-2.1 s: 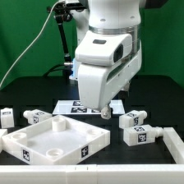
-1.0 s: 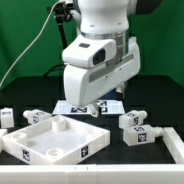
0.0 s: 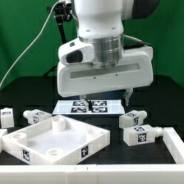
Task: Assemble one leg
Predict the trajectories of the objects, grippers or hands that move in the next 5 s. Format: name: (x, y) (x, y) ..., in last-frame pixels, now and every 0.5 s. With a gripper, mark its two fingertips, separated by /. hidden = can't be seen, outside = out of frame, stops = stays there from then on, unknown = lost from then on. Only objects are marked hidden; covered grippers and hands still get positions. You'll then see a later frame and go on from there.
white table leg with tags: (133, 119) (133, 119) (133, 119) (133, 119) (133, 119) (133, 119) (132, 118) (127, 114) (122, 110) (119, 108) (118, 108)
gripper: (93, 109)/(122, 105) (99, 108)/(127, 109) (101, 110)/(123, 115) (102, 109)/(124, 114) (100, 111)/(122, 115) (106, 110)/(128, 115) (114, 114)/(136, 119) (119, 118)/(133, 121) (118, 117)/(128, 119) (106, 99)/(116, 100) (109, 105)/(119, 106)

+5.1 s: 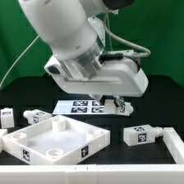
white table leg with tags: (118, 108) (115, 107) (113, 110) (97, 109) (76, 113) (58, 122) (58, 124) (55, 126) (53, 131) (51, 136) (51, 137)
gripper: (107, 103)/(117, 104) (101, 94)/(114, 94) (103, 97)/(117, 96) (80, 93)/(96, 92) (72, 92)/(88, 92) (52, 105)/(67, 106) (52, 107)/(67, 108) (49, 106)/(65, 107) (46, 113)/(61, 114) (45, 120)/(60, 121) (39, 120)/(67, 122)

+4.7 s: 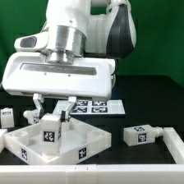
white table leg with tags: (51, 137) (51, 137) (52, 137) (52, 137) (52, 137) (51, 137) (53, 137) (58, 138) (67, 139) stops
gripper: (45, 120)/(60, 121) (35, 113)/(70, 115) (40, 111)/(76, 112) (39, 119)/(75, 118) (34, 123)/(70, 123) (42, 123)/(59, 123) (44, 123)/(59, 123) (51, 123)/(59, 125) (59, 122)/(64, 127) (54, 123)/(72, 129) (50, 127)/(81, 129)

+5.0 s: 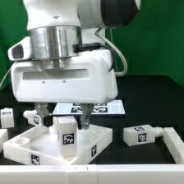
white table leg with tags: (67, 139) (67, 139) (68, 139) (68, 139) (75, 139) (82, 140) (87, 141) stops
white square tabletop: (59, 143) (59, 143) (59, 143) (59, 143) (53, 148) (55, 149) (60, 149) stops
gripper: (50, 127)/(81, 129) (49, 129)/(86, 126) (55, 129)/(79, 126) (59, 128)/(75, 127) (67, 127)/(82, 128) (78, 127)/(91, 129) (73, 128)/(104, 130) (68, 128)/(106, 127) (73, 127)/(110, 125) (74, 128)/(111, 123) (67, 131)/(100, 122)

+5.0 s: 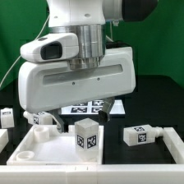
white table leg with tags: (87, 141) (87, 141) (87, 141) (92, 141) (96, 142) (99, 142) (99, 142) (100, 142) (101, 142) (104, 142) (107, 142)
white square tabletop: (60, 149) (60, 149) (60, 149) (64, 149) (67, 149) (70, 149) (70, 149) (70, 149) (71, 149) (74, 149) (78, 149)
gripper: (67, 131)/(100, 122) (77, 129)/(91, 125) (77, 128)/(92, 126) (85, 127)/(101, 128) (95, 126)/(107, 130) (83, 126)/(116, 130) (80, 129)/(118, 127) (80, 132)/(116, 127) (90, 131)/(106, 128) (92, 130)/(108, 129) (103, 128)/(117, 130)

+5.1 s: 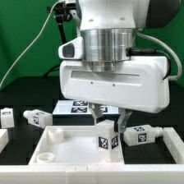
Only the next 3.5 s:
white square tabletop: (79, 149) (79, 149) (79, 149) (79, 149) (79, 149) (79, 149) (81, 148) (85, 146)
white table leg with tags: (142, 135) (142, 135) (142, 135) (142, 135) (142, 135) (142, 135) (143, 135) (146, 135)
gripper: (104, 128)/(117, 131) (102, 126)/(121, 132) (93, 127)/(129, 130) (95, 129)/(133, 127) (95, 132)/(128, 126) (100, 131)/(118, 128) (101, 130)/(117, 129) (102, 128)/(118, 129)

